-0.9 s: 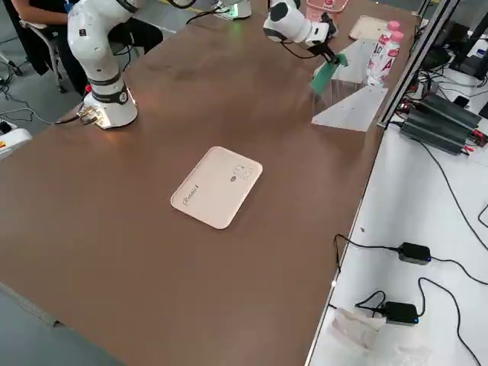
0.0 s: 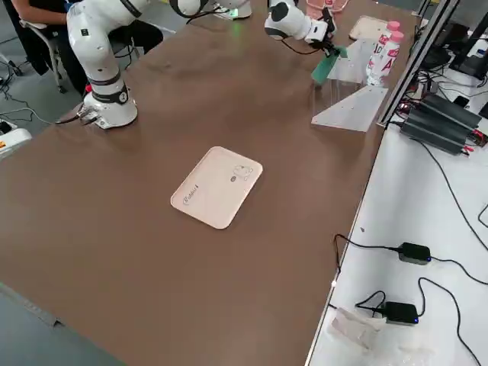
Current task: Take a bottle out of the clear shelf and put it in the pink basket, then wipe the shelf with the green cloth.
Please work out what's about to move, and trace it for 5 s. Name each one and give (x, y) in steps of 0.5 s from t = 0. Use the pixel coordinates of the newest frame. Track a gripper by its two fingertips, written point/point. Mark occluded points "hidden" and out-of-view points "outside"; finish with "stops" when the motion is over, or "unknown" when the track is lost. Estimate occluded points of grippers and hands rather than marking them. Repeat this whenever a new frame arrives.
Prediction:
green cloth: (326, 65) (327, 72) (328, 79) (328, 80) (326, 76) (325, 72) (330, 65) (324, 69) (310, 82) (289, 104) (263, 126)
robot's right gripper: (337, 53)/(337, 52) (339, 61)/(339, 60) (341, 73)/(341, 73) (341, 75)/(340, 74) (338, 78)/(337, 78) (336, 61)/(336, 60) (341, 47)/(341, 46) (346, 52)/(346, 51) (325, 65)/(325, 64) (303, 97)/(302, 95) (272, 112)/(272, 111)

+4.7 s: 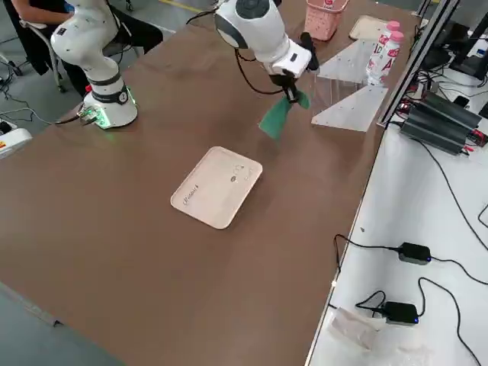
green cloth: (281, 114) (252, 133) (227, 152) (219, 170) (211, 188) (206, 199) stops
robot's right gripper: (295, 100)/(295, 99) (254, 123)/(254, 122) (235, 137)/(235, 136) (217, 166)/(217, 164) (213, 183)/(213, 180) (205, 200)/(204, 188) (202, 210)/(201, 183) (233, 197)/(233, 169) (263, 140)/(270, 117) (261, 56)/(269, 39) (259, 37)/(270, 22)

